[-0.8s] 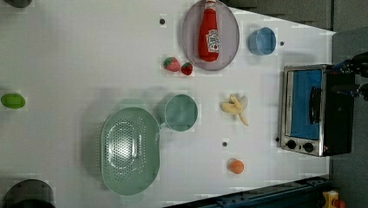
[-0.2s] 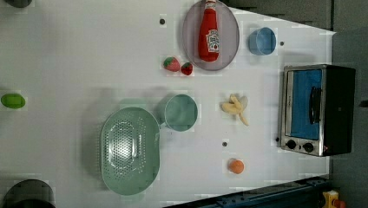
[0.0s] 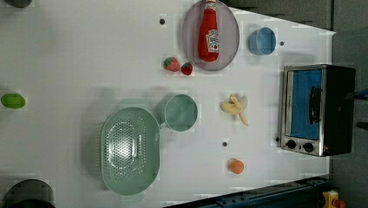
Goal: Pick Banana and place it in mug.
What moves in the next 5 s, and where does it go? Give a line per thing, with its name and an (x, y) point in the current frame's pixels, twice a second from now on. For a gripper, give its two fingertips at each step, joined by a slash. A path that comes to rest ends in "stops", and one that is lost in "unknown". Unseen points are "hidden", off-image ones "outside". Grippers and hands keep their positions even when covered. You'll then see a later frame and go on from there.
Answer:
peeled toy banana: (236, 107) (236, 107) (236, 107) (237, 108) (240, 112) (243, 115) (280, 109) (302, 105) (259, 116) (219, 122) (190, 121)
black robot gripper: (344, 98)/(356, 125) (290, 104)/(303, 126) (247, 107)/(259, 126) (239, 103)/(251, 120) (240, 108)/(250, 121) (241, 113)/(249, 123) (277, 109)/(285, 119) (300, 105)/(308, 117) (256, 117)/(266, 128) (215, 122)/(225, 133) (186, 121)/(195, 131)

